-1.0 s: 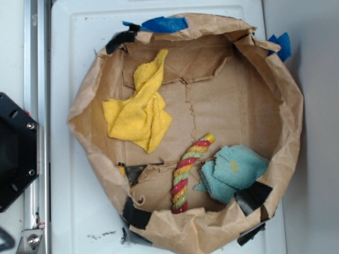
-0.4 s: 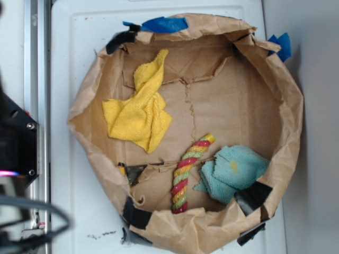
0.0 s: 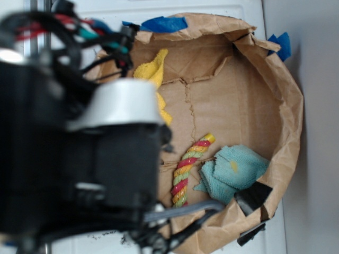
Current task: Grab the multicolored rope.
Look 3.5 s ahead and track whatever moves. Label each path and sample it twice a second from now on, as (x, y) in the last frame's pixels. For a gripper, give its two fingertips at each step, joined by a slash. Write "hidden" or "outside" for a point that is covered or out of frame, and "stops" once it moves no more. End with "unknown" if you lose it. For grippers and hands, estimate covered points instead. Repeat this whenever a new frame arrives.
multicolored twisted rope: (185, 168) (185, 168) (185, 168) (185, 168) (186, 168) (186, 167) (187, 150) (179, 126)
black robot gripper: (124, 146)/(124, 193) (140, 132)/(142, 182) (177, 124)/(188, 177) (172, 139)/(192, 179) (177, 151)/(198, 180) (188, 151)/(203, 166) (189, 128)/(202, 140) (186, 92)/(201, 105)

